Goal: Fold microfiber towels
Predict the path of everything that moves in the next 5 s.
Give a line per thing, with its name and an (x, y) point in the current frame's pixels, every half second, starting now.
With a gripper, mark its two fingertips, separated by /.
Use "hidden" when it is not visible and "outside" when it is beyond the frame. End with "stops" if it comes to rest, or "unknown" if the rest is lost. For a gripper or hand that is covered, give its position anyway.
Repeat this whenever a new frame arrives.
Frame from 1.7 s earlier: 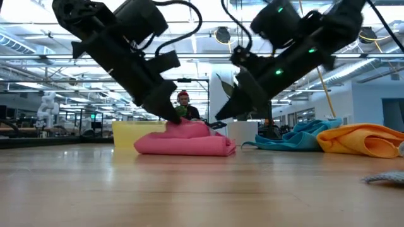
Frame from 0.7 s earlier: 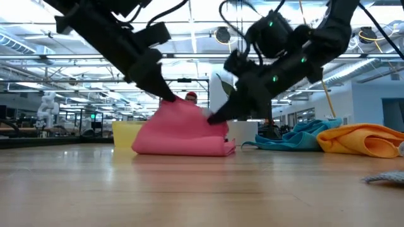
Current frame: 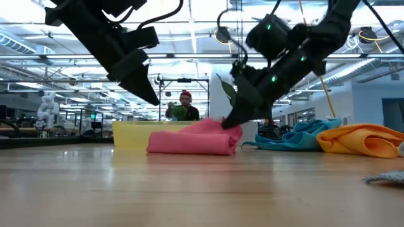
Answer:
pink microfiber towel: (196, 139) (201, 140) (206, 140) (206, 140) (204, 140) (202, 140) (210, 141) (215, 142) (218, 143) (230, 147) (241, 151)
robot's left gripper: (155, 103)/(158, 105) (176, 125)/(179, 128) (172, 146)/(174, 148) (159, 124)/(162, 126) (151, 128)/(154, 132) (153, 127)/(157, 130) (160, 123)/(164, 125) (170, 121)/(171, 123) (168, 129)/(170, 132) (163, 134)/(164, 136) (153, 136)/(149, 139)
robot's right gripper: (225, 128)/(225, 128) (222, 129)/(223, 130) (225, 132)/(225, 132) (221, 129)/(221, 129) (217, 91)/(217, 91) (217, 130)/(217, 130) (223, 139)/(223, 139) (235, 109)/(237, 111) (201, 134)/(203, 134) (246, 162)/(245, 162) (200, 78)/(197, 84)

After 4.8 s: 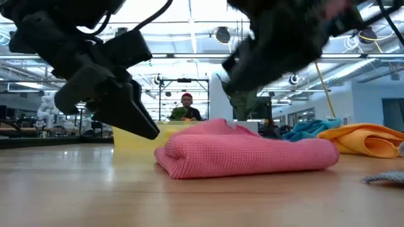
robot's left gripper: (158, 135)/(155, 138) (155, 133)/(150, 135) (163, 155)/(159, 159) (164, 148)/(163, 153) (164, 130)/(164, 134) (151, 156)/(144, 160) (161, 150)/(159, 155) (154, 142)/(153, 147) (167, 112)/(163, 113) (176, 128)/(175, 131) (169, 139)/(169, 143)
robot's right gripper: (231, 85)/(228, 87) (194, 127)/(195, 133) (196, 145)/(196, 146) (192, 110)/(192, 110) (189, 130)/(189, 130) (185, 129)/(185, 129) (182, 118)/(182, 118) (182, 138)/(182, 138) (183, 139)/(182, 138) (206, 97)/(205, 99) (251, 146)/(251, 146)

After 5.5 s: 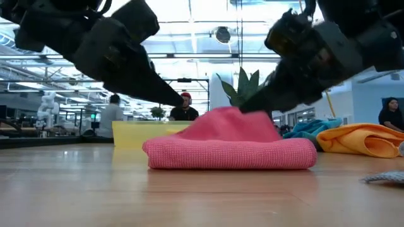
pink microfiber towel: (230, 143) (229, 148) (229, 151) (224, 150) (216, 150) (218, 150) (223, 150) (229, 151) (226, 151) (221, 151) (221, 151)
robot's left gripper: (183, 107)/(183, 106) (181, 140)/(182, 142) (182, 128)/(183, 129) (177, 150)/(178, 152) (182, 124)/(184, 125) (173, 148)/(175, 151) (190, 112)/(192, 112) (182, 124)/(182, 125) (179, 143)/(173, 145) (179, 114)/(173, 112) (167, 150)/(161, 152)
robot's right gripper: (242, 110)/(242, 110) (252, 94)/(251, 94) (260, 98)/(257, 101) (247, 148)/(247, 148) (243, 119)/(243, 119) (243, 146)/(243, 146) (245, 122)/(245, 122) (260, 137)/(260, 137) (261, 140)/(261, 140) (259, 117)/(259, 117) (253, 149)/(253, 149)

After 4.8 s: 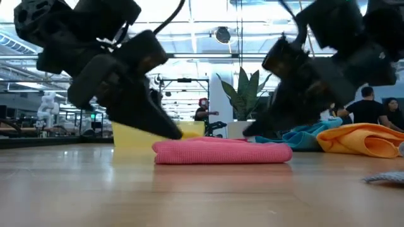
pink microfiber towel: (221, 151) (220, 152) (219, 152) (213, 152) (222, 151) (223, 151) (223, 151) (224, 151) (225, 151) (225, 150) (221, 143)
robot's left gripper: (179, 139)/(175, 139) (184, 107)/(179, 105) (175, 156)/(168, 158) (178, 122)/(178, 122) (170, 148)/(170, 148) (176, 108)/(176, 108) (191, 141)/(191, 141) (196, 120)/(196, 120) (196, 137)/(196, 137) (205, 120)/(205, 120) (195, 157)/(195, 157)
robot's right gripper: (246, 135)/(246, 135) (242, 117)/(242, 117) (254, 149)/(254, 149) (234, 114)/(234, 114) (234, 147)/(234, 147) (245, 116)/(245, 116) (238, 138)/(229, 132) (247, 159)/(241, 155) (241, 144)/(238, 142) (232, 166)/(219, 151) (228, 135)/(227, 135)

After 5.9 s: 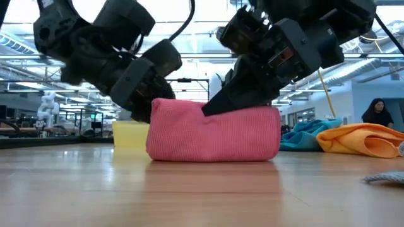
pink microfiber towel: (213, 131) (213, 133) (213, 136) (214, 136) (212, 136) (212, 137) (212, 139) (207, 142) (201, 141) stops
robot's left gripper: (201, 133)/(201, 133) (175, 150)/(174, 150) (181, 156)/(181, 156) (181, 107)/(181, 107) (186, 103)/(186, 103) (174, 134)/(175, 134) (173, 134)/(174, 134) (181, 118)/(181, 118) (165, 132)/(165, 132) (180, 117)/(180, 117) (165, 150)/(165, 150)
robot's right gripper: (204, 111)/(204, 112) (208, 104)/(208, 104) (201, 124)/(201, 124) (202, 126)/(202, 127) (201, 126)/(201, 126) (201, 125)/(201, 127) (212, 96)/(213, 100) (236, 137)/(236, 137) (228, 114)/(228, 114) (226, 118)/(226, 118) (234, 144)/(234, 144)

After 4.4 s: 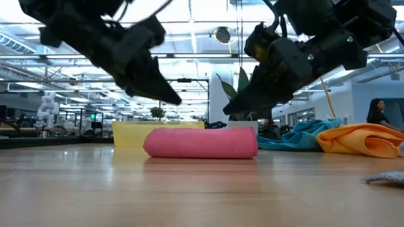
pink microfiber towel: (201, 143) (202, 143) (203, 143) (196, 143) (165, 143) (133, 143) (132, 143) (131, 143) (133, 143) (133, 132) (132, 116)
robot's left gripper: (180, 105)/(180, 105) (165, 150)/(165, 150) (165, 115)/(165, 115) (194, 128)/(194, 128) (145, 122)/(146, 122) (137, 105)/(137, 105) (154, 94)/(152, 94) (139, 122)/(120, 147) (134, 138)/(117, 163) (130, 158)/(125, 163) (141, 51)/(140, 51)
robot's right gripper: (225, 112)/(225, 112) (234, 149)/(234, 149) (239, 117)/(239, 117) (249, 141)/(246, 142) (210, 142)/(211, 142) (173, 141)/(175, 141) (220, 105)/(220, 106) (229, 95)/(228, 97) stops

